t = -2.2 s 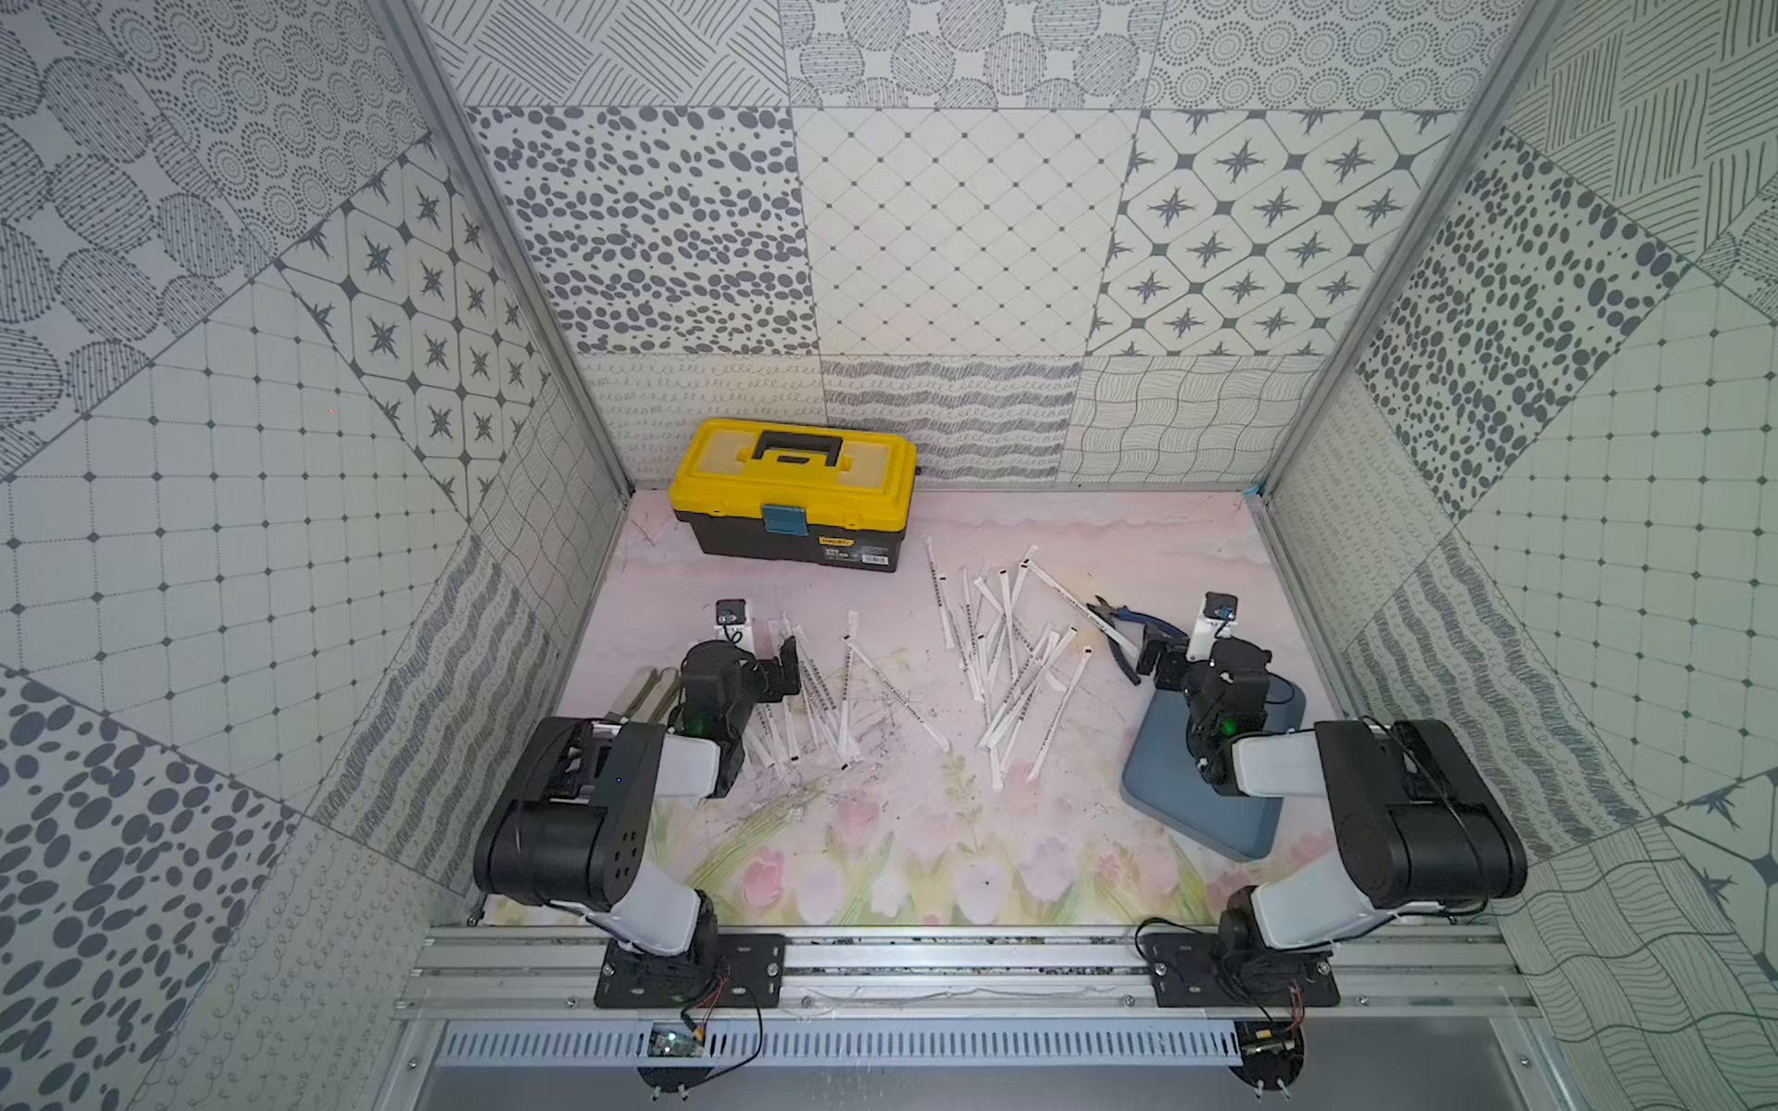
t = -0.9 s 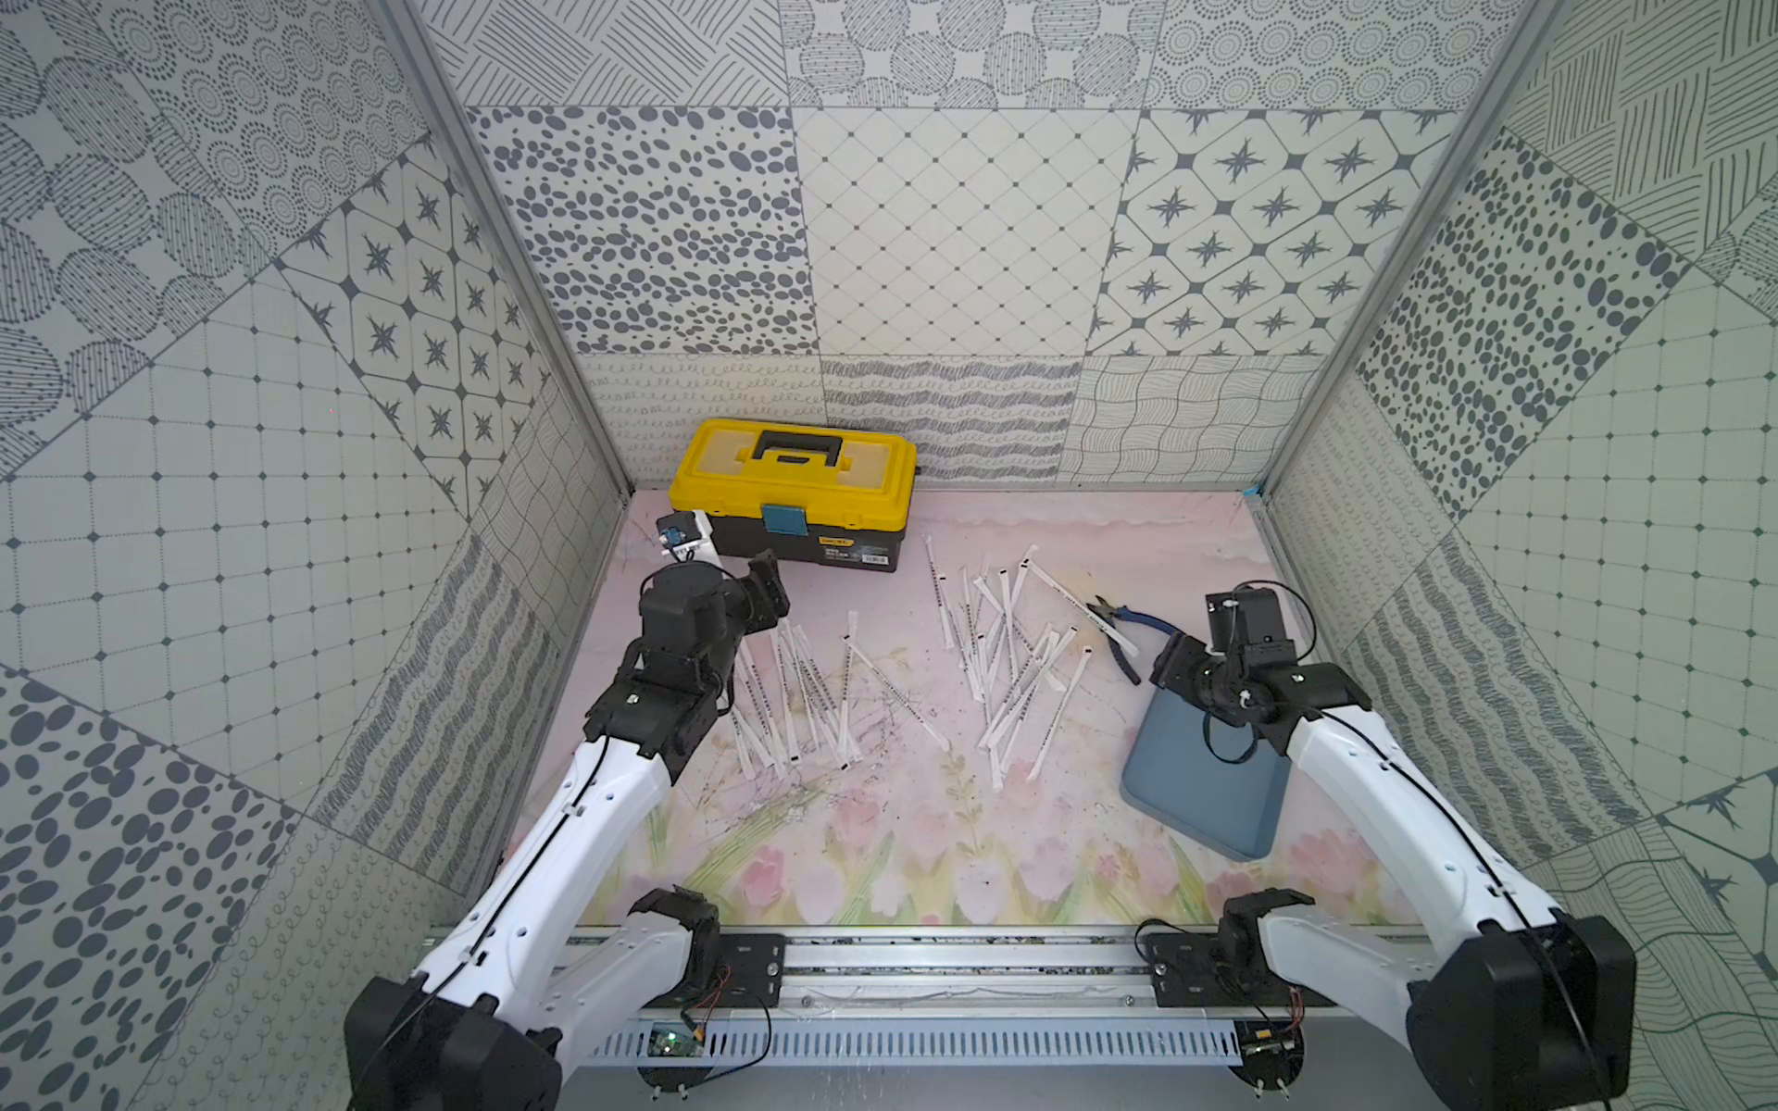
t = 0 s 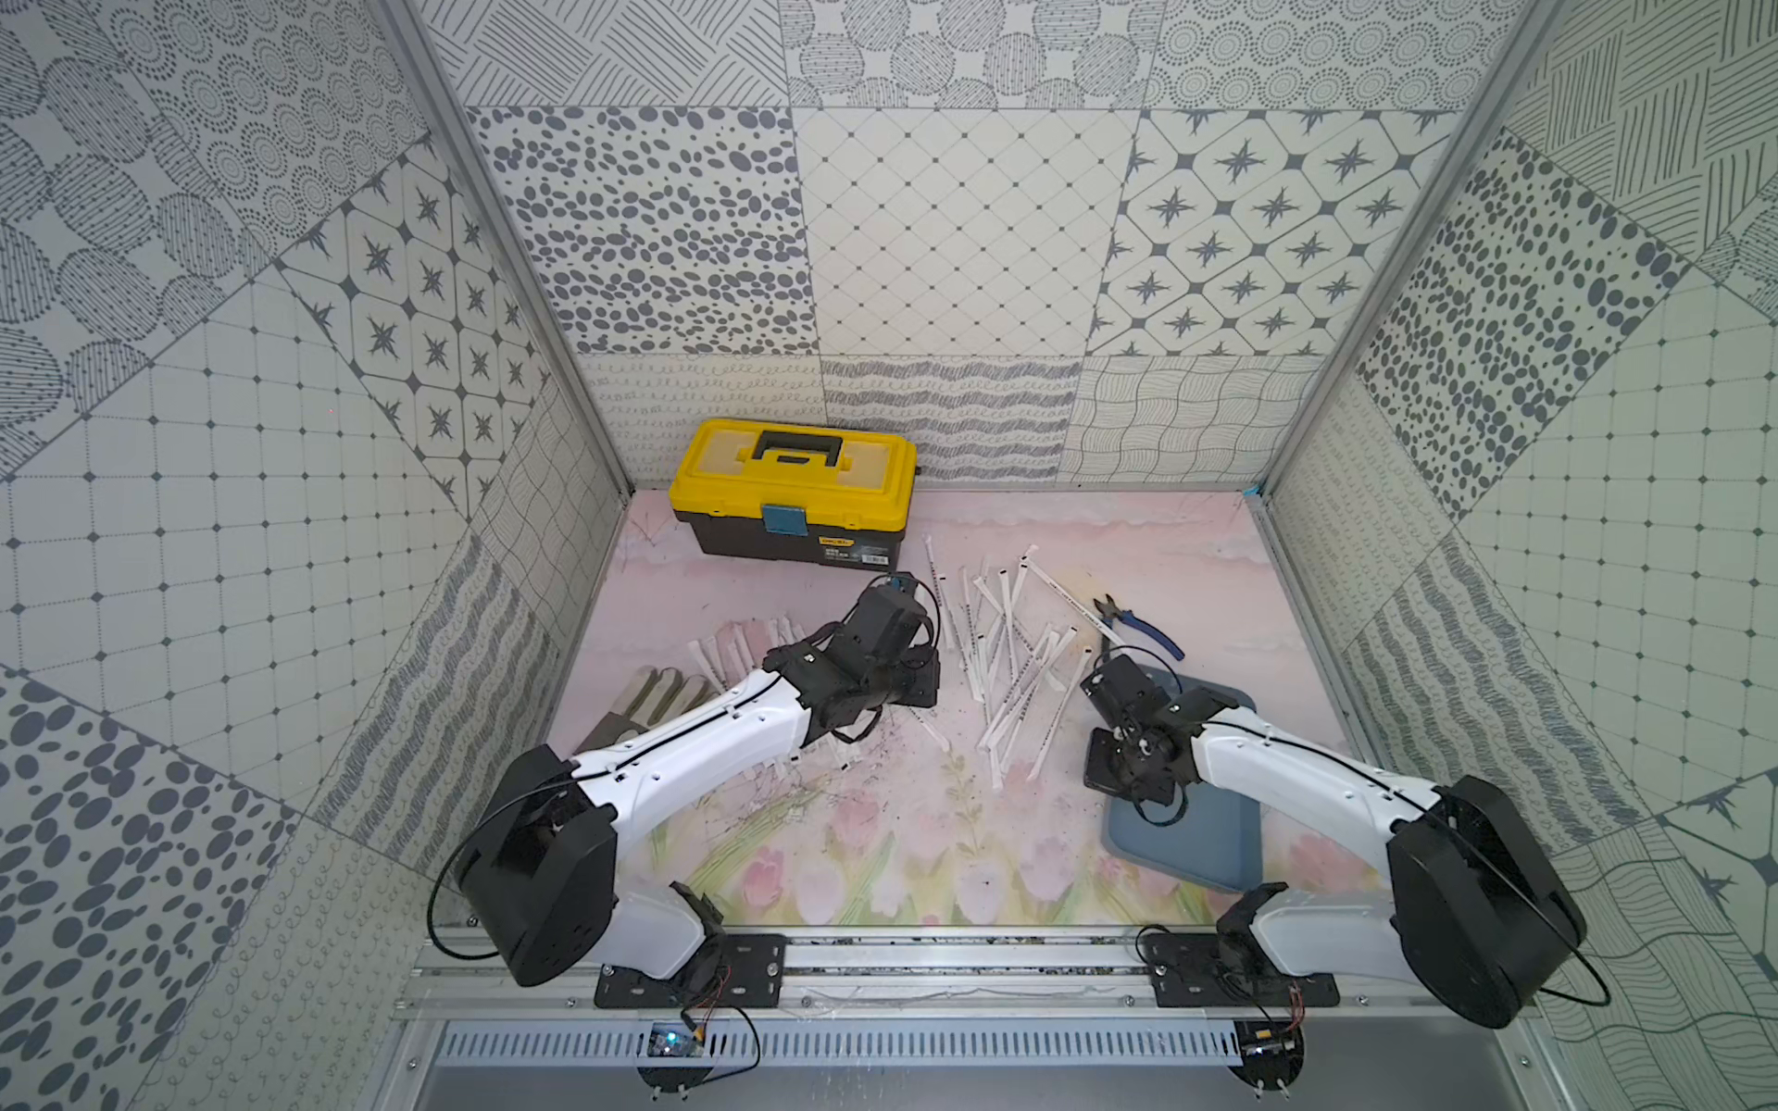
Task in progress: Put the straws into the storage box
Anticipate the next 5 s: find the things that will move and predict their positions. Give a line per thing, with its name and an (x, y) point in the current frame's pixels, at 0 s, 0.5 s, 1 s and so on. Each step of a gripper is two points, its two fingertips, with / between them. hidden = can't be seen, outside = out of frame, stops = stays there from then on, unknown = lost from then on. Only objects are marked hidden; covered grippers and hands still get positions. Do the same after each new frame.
blue storage tray: (1183, 778) (1117, 764) stops
white wrapped straw: (1084, 608) (1075, 605) (1075, 605) (1075, 605) (1067, 628) (1058, 707) (1051, 770) stops
white wrapped straw: (900, 697) (900, 697) (900, 697) (900, 697) (900, 697) (900, 697) (900, 697) (900, 697) (900, 697) (913, 700) (987, 724)
white wrapped straw: (1061, 714) (1025, 700) stops
robot's left gripper: (919, 667)/(938, 669) (920, 669)/(939, 671) (891, 645)/(936, 648) (955, 704)/(998, 712) (948, 699)/(988, 705) (938, 697)/(968, 698) (951, 701)/(980, 702) (928, 686)/(957, 686) (807, 708)/(836, 700) (799, 714)/(824, 707) (841, 689)/(865, 684)
robot's right gripper: (1104, 784)/(1106, 784) (1040, 799)/(1042, 799) (1078, 647)/(1106, 655) (1052, 587)/(1078, 586) (1062, 580)/(1065, 580) (1050, 757)/(1053, 757) (1039, 748)/(1041, 749) (1035, 729)/(1056, 733) (894, 687)/(920, 680) (890, 683)/(896, 680) (1004, 695)/(1006, 695)

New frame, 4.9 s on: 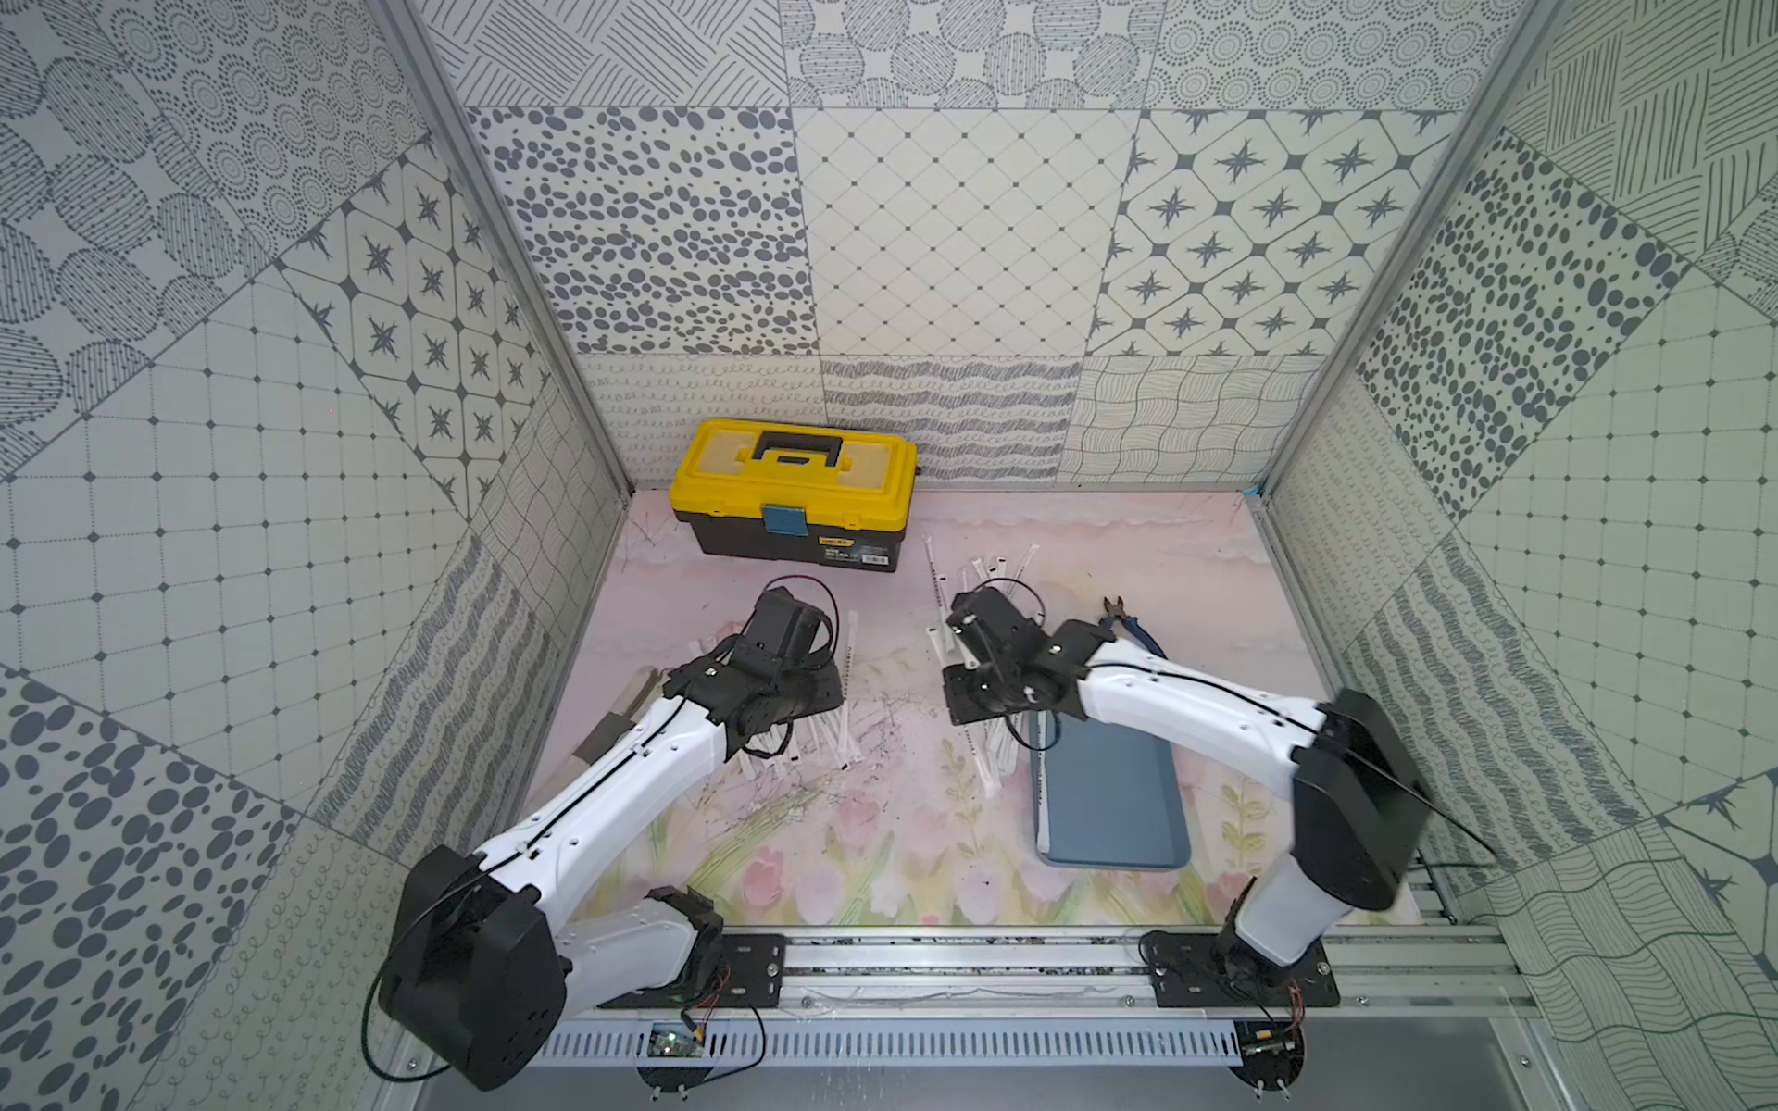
white wrapped straw: (964, 711) (1078, 775) (1055, 769) stops
white wrapped straw: (992, 667) (992, 667) (992, 667) (992, 667) (992, 667) (992, 667) (992, 667) (953, 672) (940, 674) (929, 697) (1058, 705)
white wrapped straw: (1011, 694) (1011, 694) (1011, 694) (1011, 694) (1011, 694) (1009, 698) (1003, 705) (992, 708) (978, 733) stops
white wrapped straw: (989, 714) (989, 714) (989, 714) (989, 714) (989, 714) (989, 714) (989, 714) (944, 730) stops
robot's left gripper: (811, 687)/(836, 681) (968, 728)/(989, 729) (979, 735)/(1000, 736) (966, 725)/(989, 726) (894, 691)/(935, 693) (886, 706)/(926, 707) (890, 702)/(930, 703) (885, 692)/(925, 693) (868, 682)/(907, 680) (838, 680)/(877, 675) (903, 701)/(938, 701)
robot's right gripper: (954, 699)/(957, 698) (1071, 760)/(1072, 761) (1047, 756)/(1049, 756) (1039, 753)/(1057, 758) (1003, 631)/(1017, 632) (990, 629)/(1000, 629) (986, 630)/(998, 630) (942, 655)/(946, 655) (929, 650)/(935, 652) (915, 690)/(919, 691) (1055, 697)/(1059, 698)

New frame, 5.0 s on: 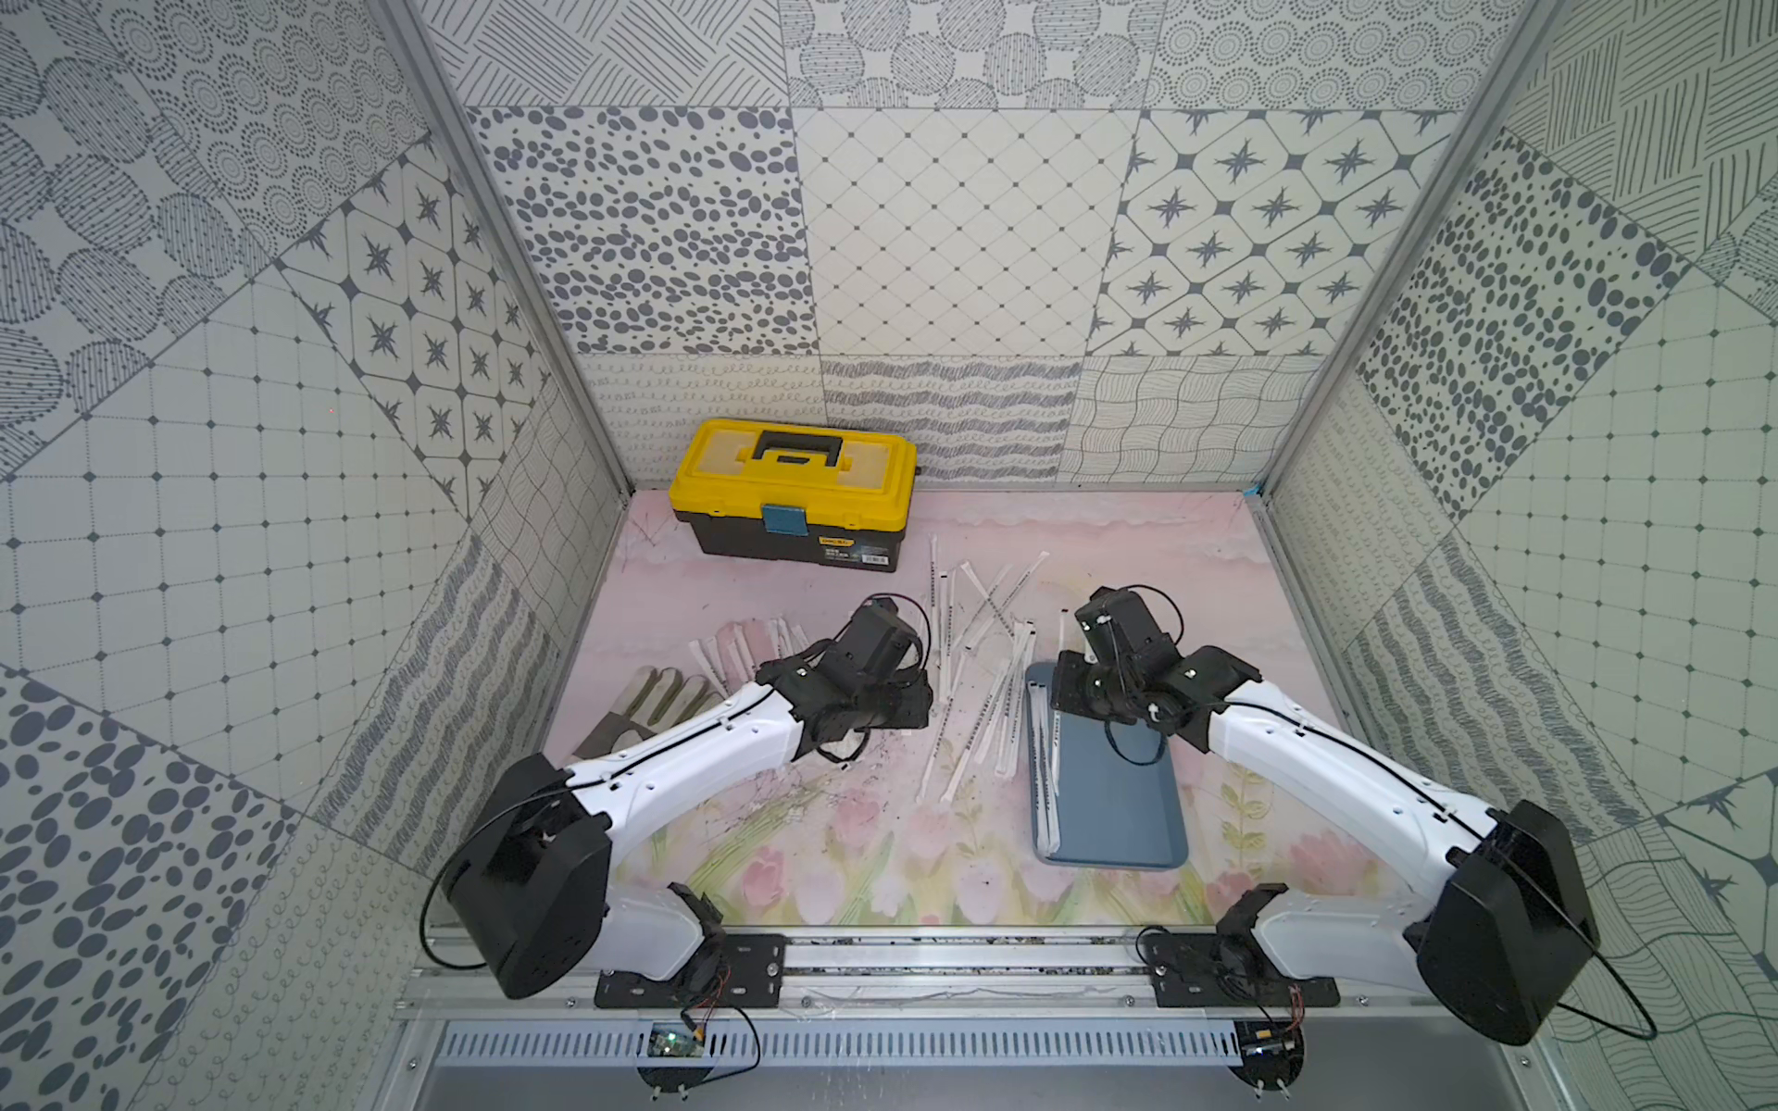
white wrapped straw: (1056, 694) (1069, 768) stops
white wrapped straw: (978, 733) (978, 733) (978, 733) (978, 733) (970, 733) (1030, 739) (1085, 746) (1072, 760) stops
robot's left gripper: (894, 698)/(930, 697) (959, 725)/(993, 728) (960, 725)/(994, 729) (894, 707)/(929, 708) (873, 728)/(908, 727) (864, 702)/(898, 700) (958, 727)/(991, 731) (977, 742)/(1010, 746) (955, 714)/(988, 718) (857, 712)/(892, 709) (845, 713)/(880, 710)
robot's right gripper: (1051, 688)/(1056, 689) (1062, 760)/(1067, 760) (1046, 752)/(1060, 754) (968, 700)/(990, 705) (965, 712)/(983, 715) (957, 697)/(961, 697) (1076, 737)/(1078, 738) (1059, 749)/(1062, 750) (1026, 732)/(1045, 734) (941, 695)/(965, 698) (948, 706)/(953, 706)

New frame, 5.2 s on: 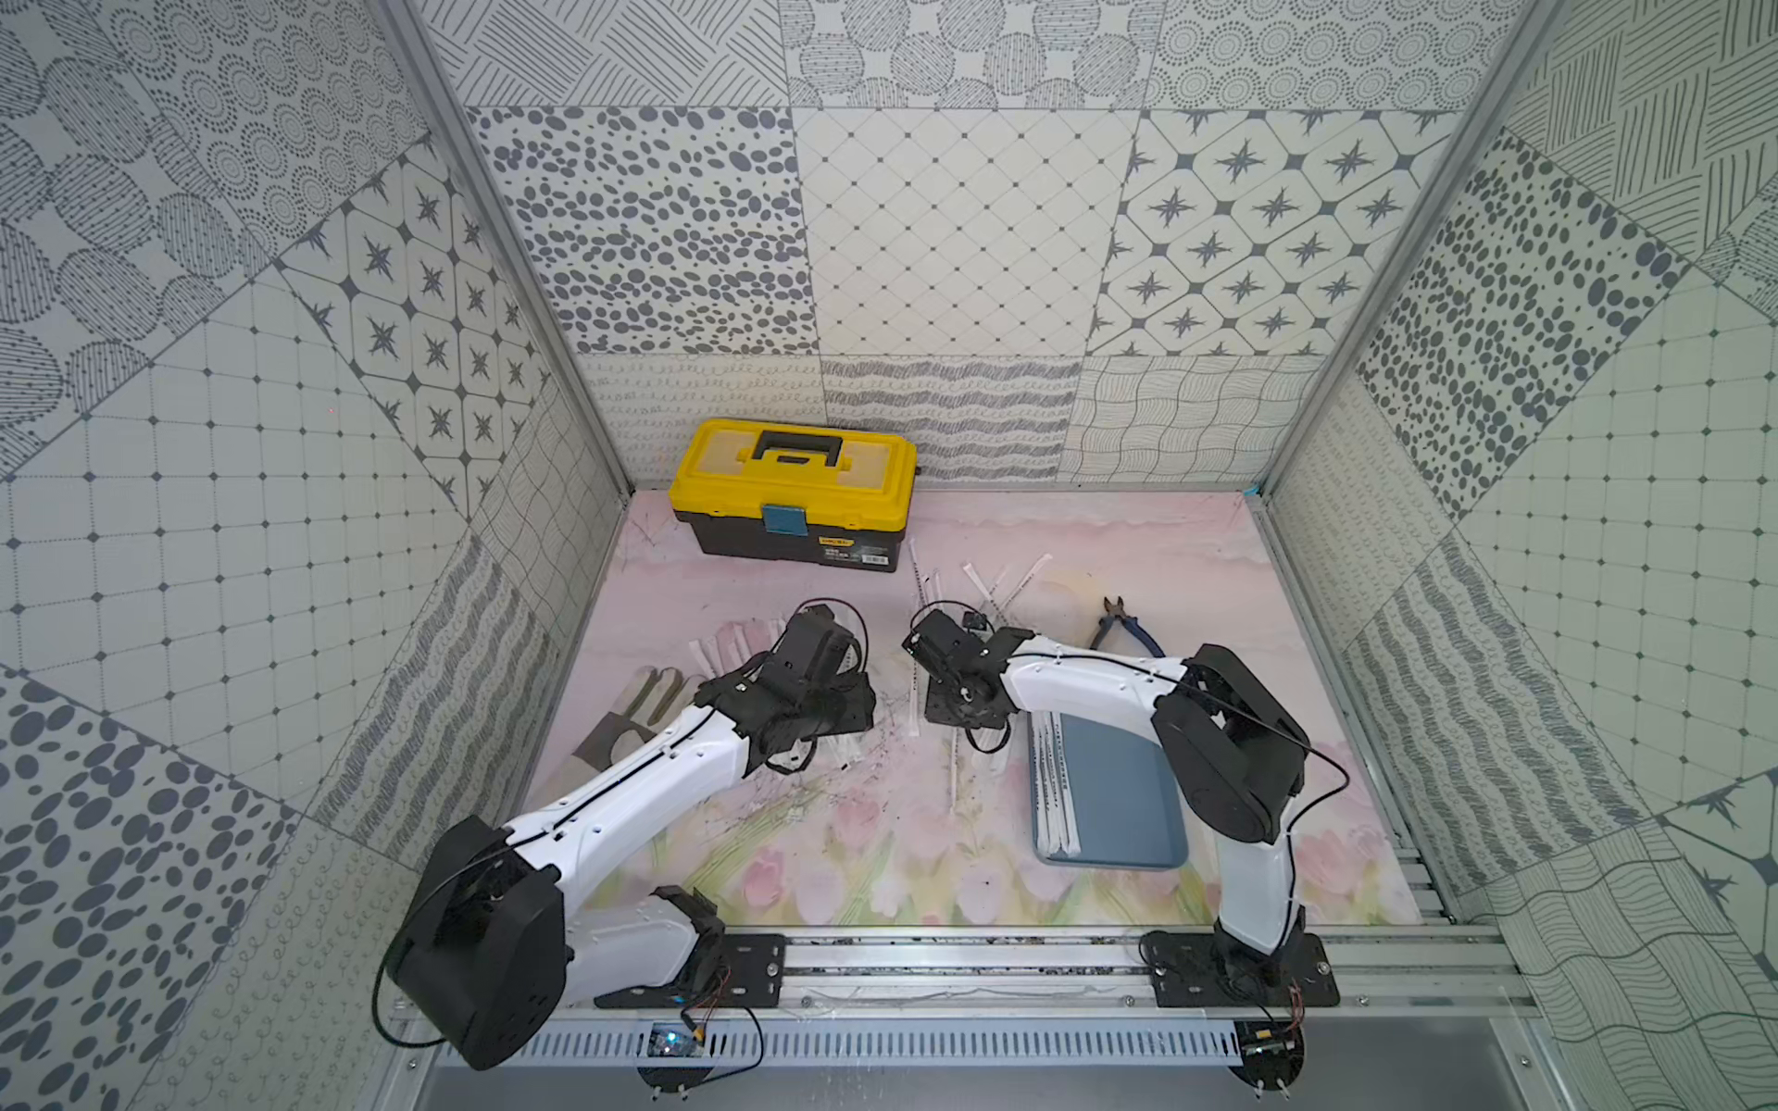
white wrapped straw: (956, 744) (961, 778) (961, 782) (972, 794) (980, 805) (974, 803) (984, 802) (1035, 788) (1086, 775) stops
white wrapped straw: (928, 647) (922, 664) (922, 664) (922, 664) (922, 664) (922, 664) (922, 664) (922, 664) (922, 664) (922, 683) (922, 702)
robot's left gripper: (839, 704)/(873, 700) (838, 688)/(873, 684) (836, 691)/(870, 687) (837, 692)/(871, 688) (841, 687)/(875, 683) (846, 682)/(880, 678) (845, 687)/(878, 683) (879, 682)/(913, 682) (958, 726)/(990, 730) (955, 719)/(987, 723) (843, 701)/(876, 696)
robot's right gripper: (953, 709)/(955, 709) (950, 756)/(958, 755) (948, 755)/(965, 754) (952, 769)/(959, 769) (975, 761)/(978, 760) (945, 776)/(966, 774) (970, 794)/(976, 793) (1048, 732)/(1050, 732) (1077, 764)/(1078, 764) (1052, 756)/(1072, 757) (920, 686)/(938, 685)

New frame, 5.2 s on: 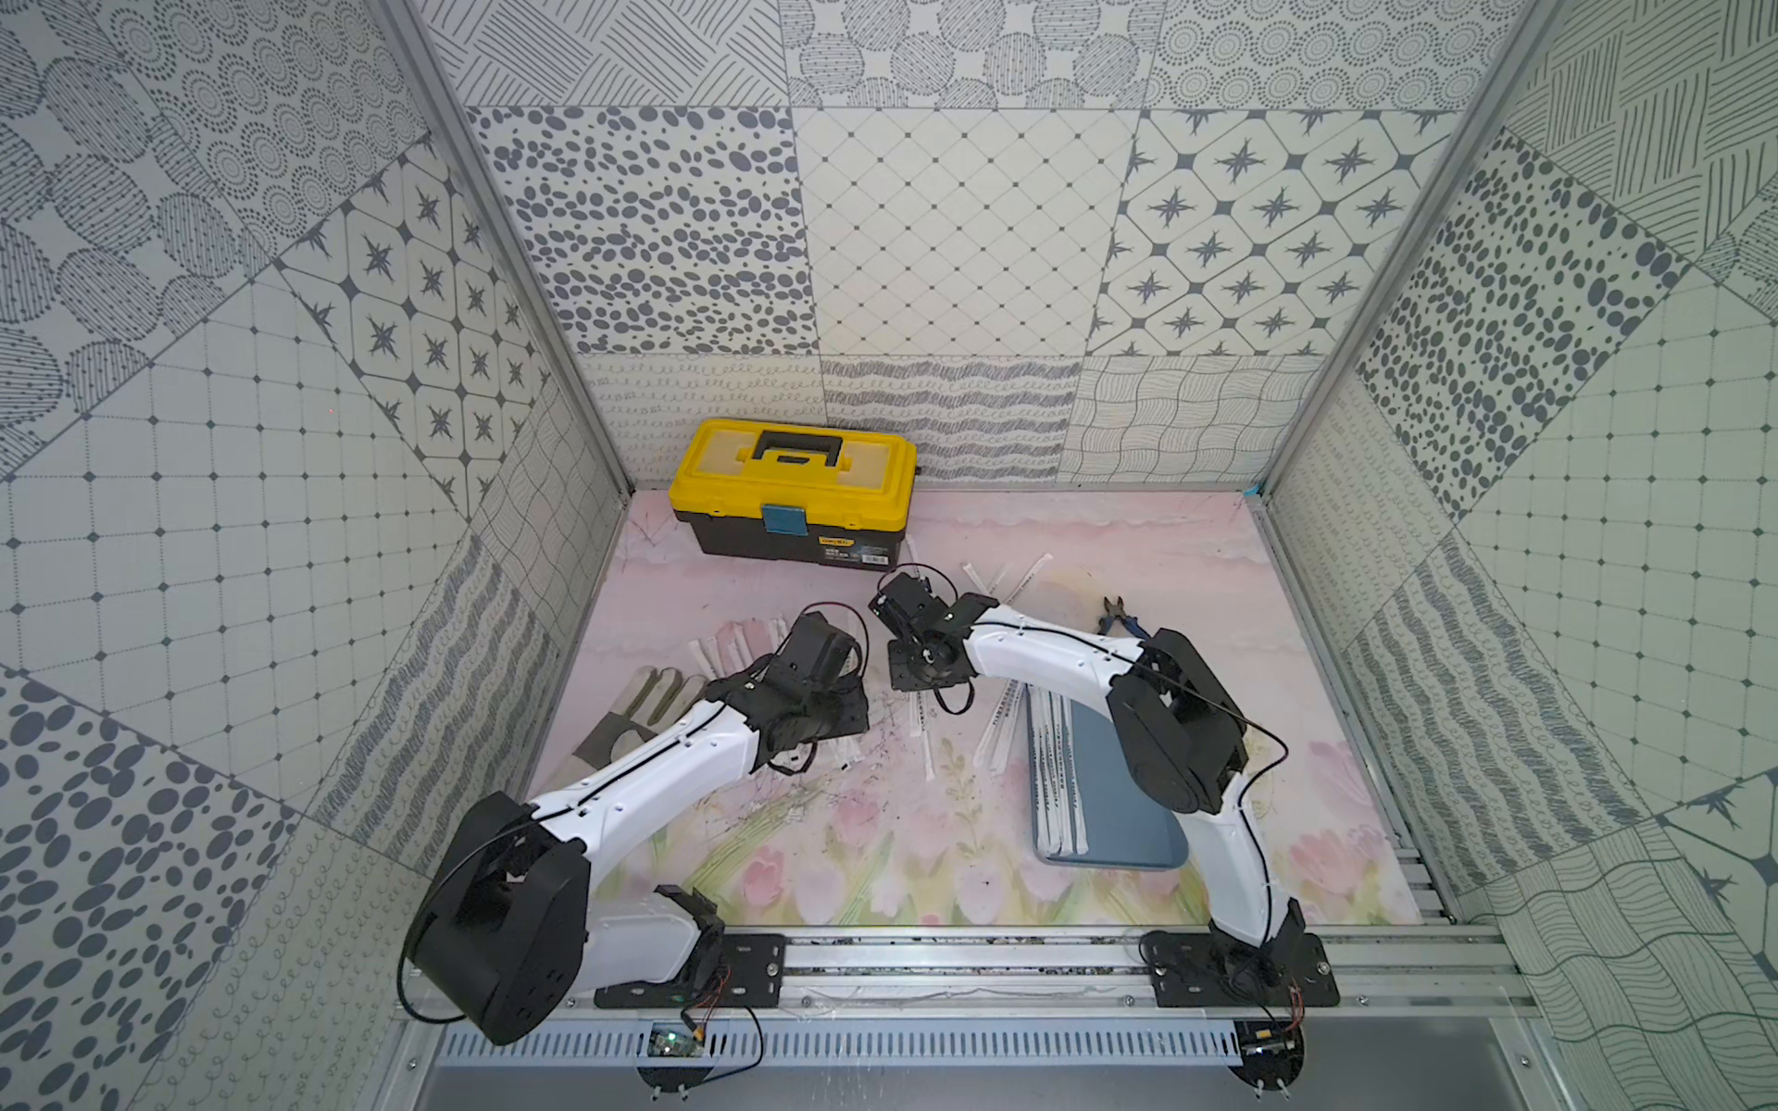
white wrapped straw: (922, 708) (934, 730) (944, 760) (949, 775) (969, 770) (1099, 780) (1085, 773) stops
white wrapped straw: (1000, 617) (1000, 617) (1000, 617) (1000, 617) (1000, 617) (1000, 617) (1000, 617) (1000, 617) (1000, 617) (995, 628) (959, 711)
robot's left gripper: (832, 711)/(866, 705) (831, 712)/(864, 706) (834, 702)/(866, 696) (836, 703)/(869, 697) (842, 696)/(874, 690) (949, 719)/(982, 722) (966, 732)/(999, 734) (953, 713)/(986, 715) (897, 708)/(930, 708) (885, 708)/(918, 706) (870, 706)/(902, 704)
robot's right gripper: (908, 672)/(925, 670) (915, 673)/(919, 673) (940, 739)/(956, 738) (938, 746)/(952, 745) (957, 735)/(959, 735) (1104, 749)/(1106, 749) (1081, 748)/(1083, 748) (1054, 731)/(1071, 732) (976, 693)/(1001, 696) (975, 706)/(983, 707) (952, 727)/(974, 728)

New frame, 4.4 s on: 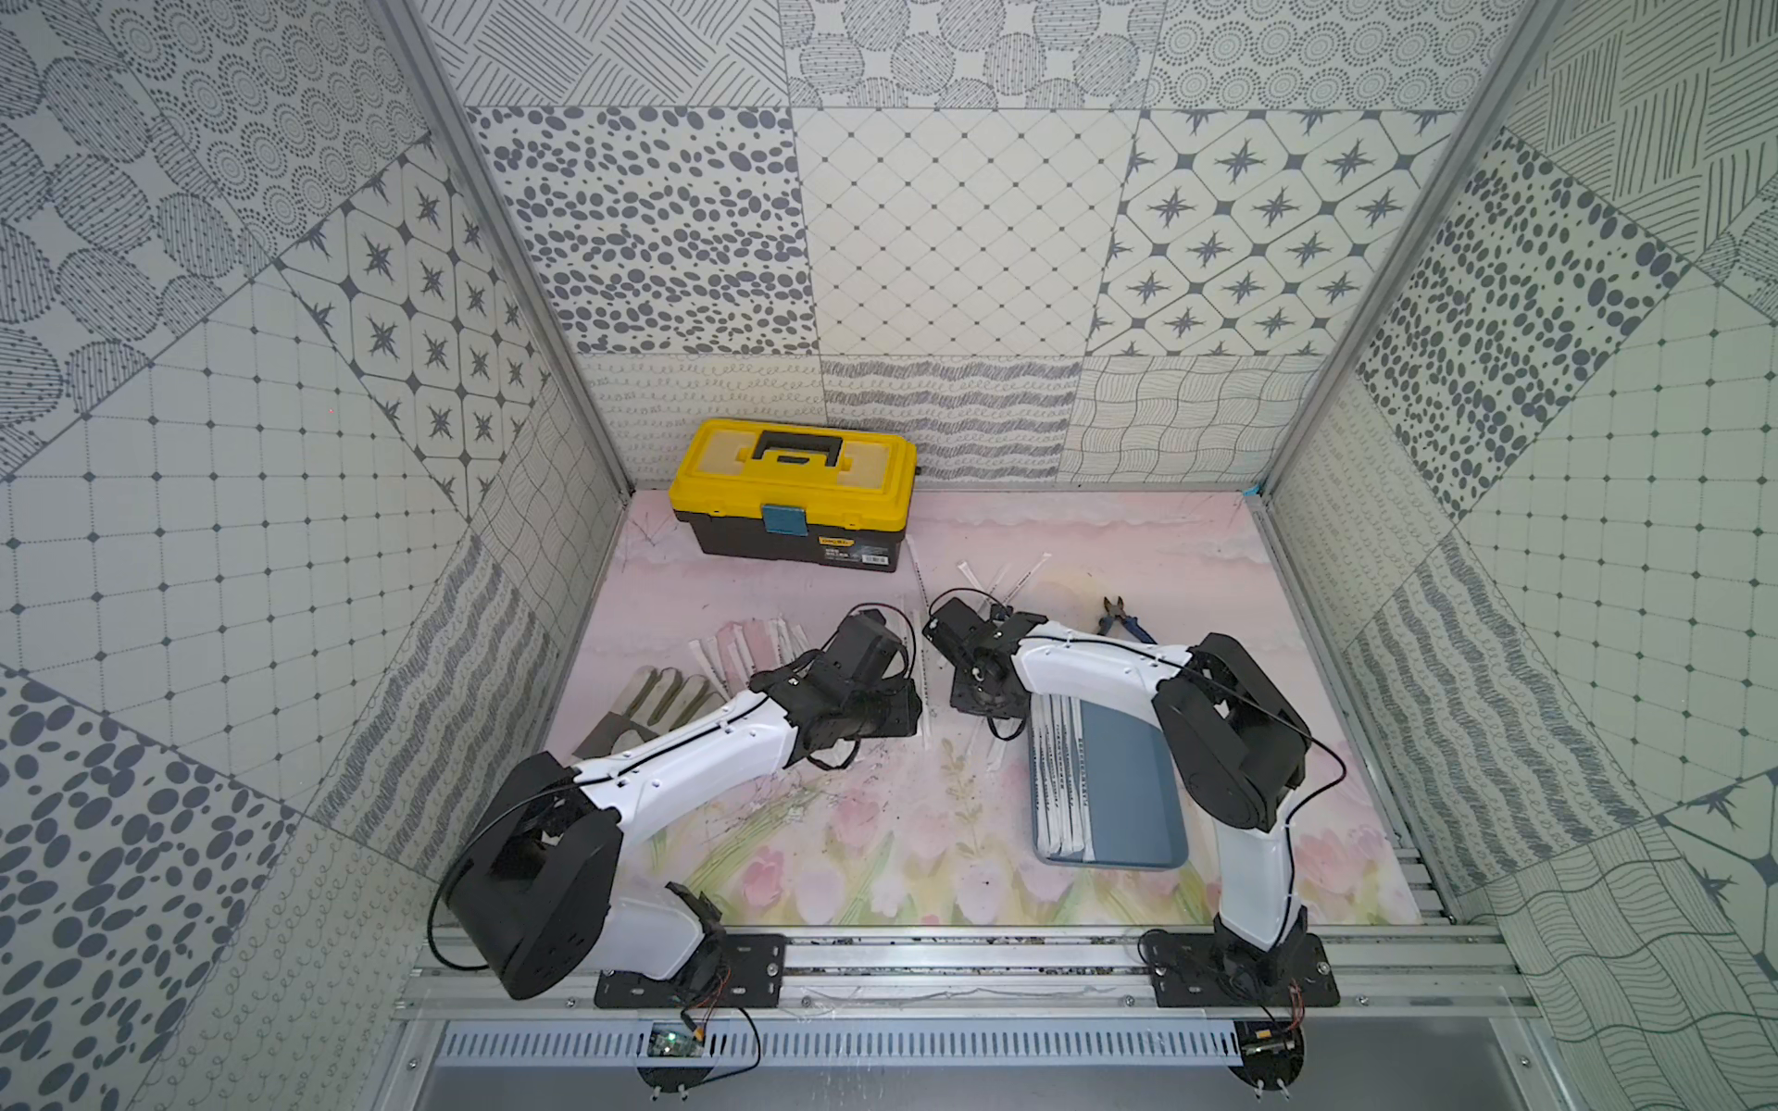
white wrapped straw: (1000, 617) (964, 700) (946, 744) (1015, 728) (1081, 730) (1092, 758) (1100, 769) stops
white wrapped straw: (1014, 700) (1010, 700) (1008, 700) (1008, 700) (1008, 700) (1008, 700) (1008, 700) (1004, 708) (984, 750) (975, 803) (975, 803)
robot's left gripper: (887, 709)/(919, 707) (871, 707)/(904, 705) (840, 704)/(872, 698) (845, 693)/(876, 687) (958, 701)/(989, 703) (971, 718)/(1002, 720) (945, 701)/(977, 702) (885, 702)/(918, 700) (880, 703)/(912, 701) stops
robot's right gripper: (981, 701)/(990, 702) (952, 731)/(974, 732) (938, 722)/(952, 722) (969, 720)/(973, 721) (1102, 723)/(1105, 723) (1082, 743)/(1084, 744) (1052, 707)/(1074, 712) (988, 699)/(1017, 702) (984, 705)/(995, 707) (962, 755)/(984, 755) (958, 754)/(974, 754)

